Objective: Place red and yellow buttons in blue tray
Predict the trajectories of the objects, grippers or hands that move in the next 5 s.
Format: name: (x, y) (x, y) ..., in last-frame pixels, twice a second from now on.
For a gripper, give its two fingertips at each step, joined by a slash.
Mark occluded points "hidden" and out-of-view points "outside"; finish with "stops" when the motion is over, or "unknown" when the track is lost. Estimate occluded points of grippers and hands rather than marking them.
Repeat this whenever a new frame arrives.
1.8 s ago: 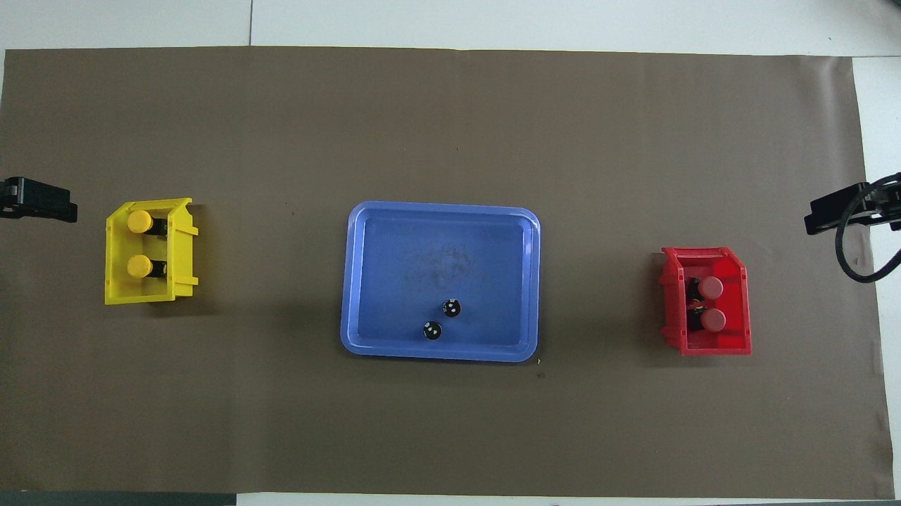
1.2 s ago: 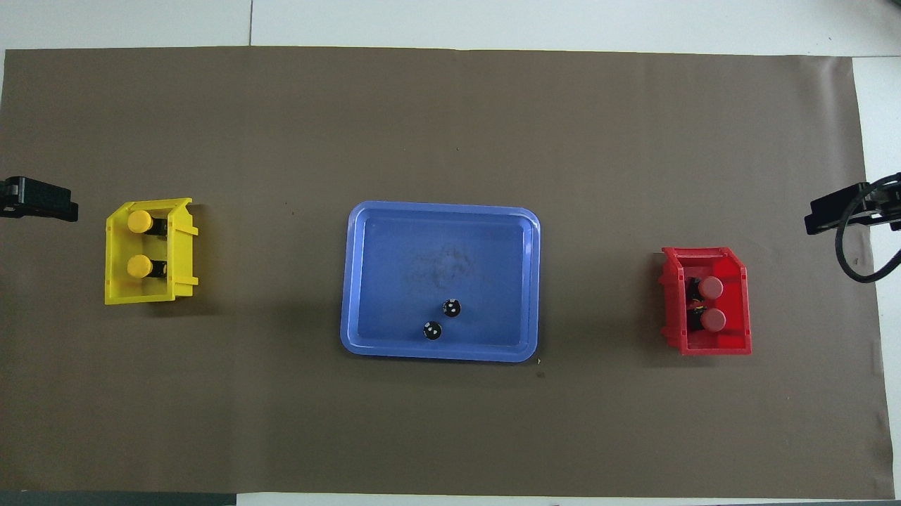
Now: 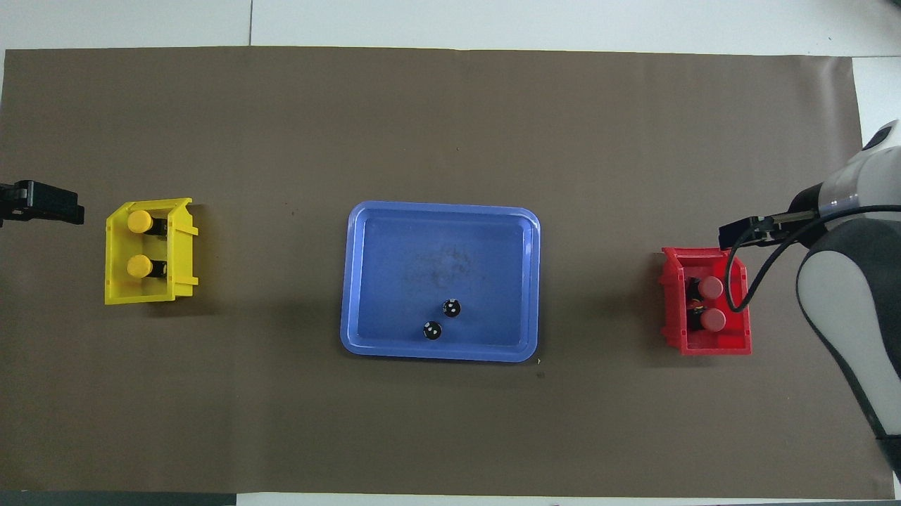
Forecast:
red push button: (707, 288) (707, 288) (707, 288) (707, 288) (707, 288) (707, 288) (707, 288) (707, 287) (716, 254) (724, 225) hidden
yellow push button: (146, 222) (146, 222) (146, 222) (146, 222) (146, 222) (146, 222) (146, 222) (146, 222) (146, 222) (145, 219) (122, 204)
robot's left gripper: (74, 214)/outside (84, 223)/(10, 228) (101, 237)/(42, 242) (139, 221)/(94, 224) (141, 217)/(99, 221) (141, 218)/(103, 221) (151, 216)/(115, 219) (153, 218)/(117, 222) (148, 220)/(125, 222) (146, 217)/(122, 219) (115, 193)/(89, 196)
robot's right gripper: (789, 235)/(727, 241) (735, 250)/(688, 254) (731, 263)/(689, 265) (728, 273)/(690, 275) (728, 278)/(691, 280) (730, 282)/(694, 284) (727, 287)/(693, 290) (719, 287)/(697, 289) (762, 255)/(737, 259) (674, 210)/(645, 213) (496, 234)/(471, 234)

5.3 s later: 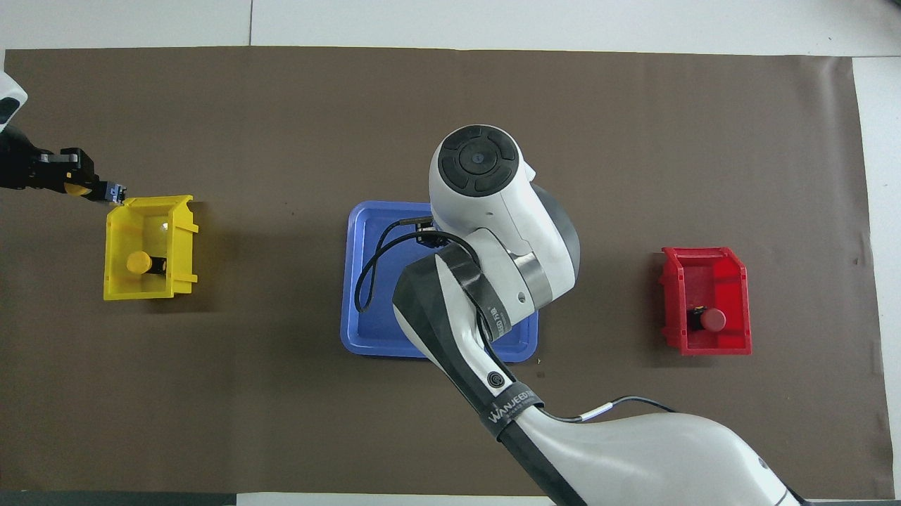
yellow push button: (93, 190) (169, 186) (253, 186) (337, 207) (390, 235) (404, 253) stops
robot's left gripper: (89, 180)/(61, 183) (166, 174)/(140, 179) (255, 175)/(230, 180) (339, 191)/(315, 196) (399, 230)/(376, 234) (408, 252)/(386, 256) (417, 245)/(378, 252) (358, 224)/(300, 232) (181, 199)/(114, 203) (115, 222)/(42, 226) (105, 213)/(31, 218)
robot's right gripper: (477, 242)/(453, 244) (468, 249)/(445, 251) (467, 262)/(439, 265) (551, 217)/(503, 218) (709, 260)/(659, 260) (740, 293)/(699, 291) (732, 302)/(695, 304) (734, 303)/(699, 307) (731, 311)/(696, 315) (730, 316)/(696, 321) (727, 313)/(705, 316)

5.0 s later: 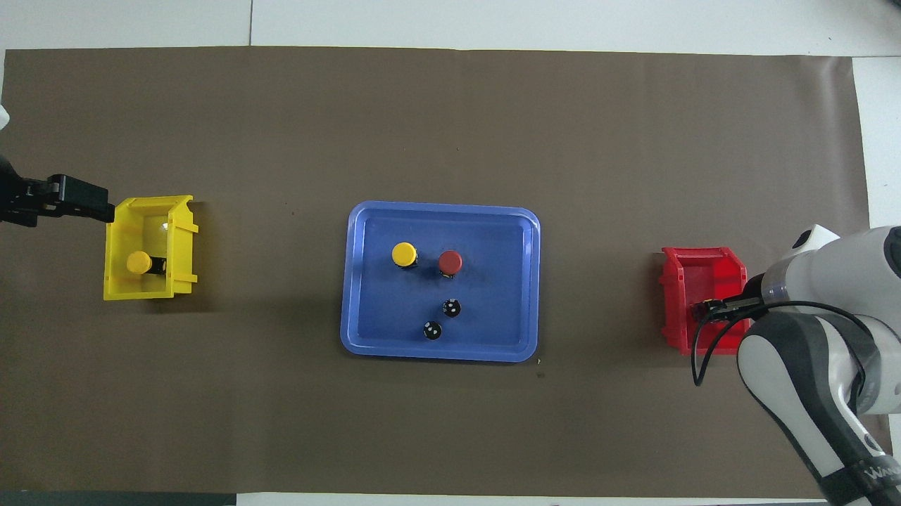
red push button: (715, 312) (665, 251) hidden hidden hidden (511, 260) stops
robot's left gripper: (105, 213)/(31, 217) (102, 210)/(28, 215) (95, 211)/(21, 217) (98, 217)/(24, 223) (101, 225)/(29, 229) (100, 224)/(28, 227) (116, 225)/(60, 230) (144, 233)/(106, 237) (140, 249)/(105, 253) (147, 258)/(113, 261) (143, 258)/(120, 260)
robot's right gripper: (728, 313)/(705, 316) (736, 247)/(709, 253) (531, 247)/(506, 249) (523, 252)/(500, 253) (526, 261)/(497, 263) (587, 217)/(526, 215) (780, 201)/(701, 195) (896, 203)/(811, 208) outside/(820, 244) stops

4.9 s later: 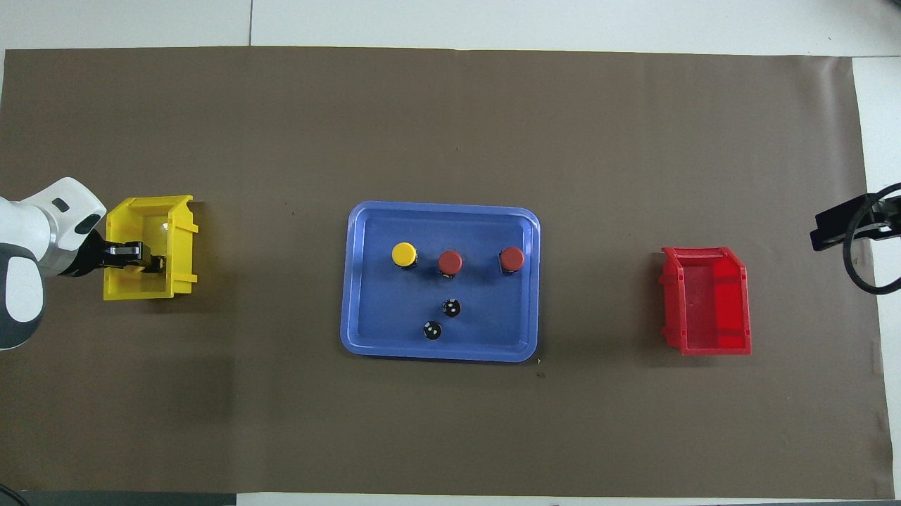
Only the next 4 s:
yellow push button: (145, 263) (137, 249) (155, 230) (294, 249) (358, 262) (371, 261) stops
robot's left gripper: (145, 259)/(118, 261) (137, 249)/(113, 250) (144, 220)/(113, 217) (312, 243)/(286, 246) (367, 255)/(344, 259) (373, 254)/(350, 258) (386, 251)/(344, 258) (355, 247)/(300, 252) (232, 225)/(168, 228)

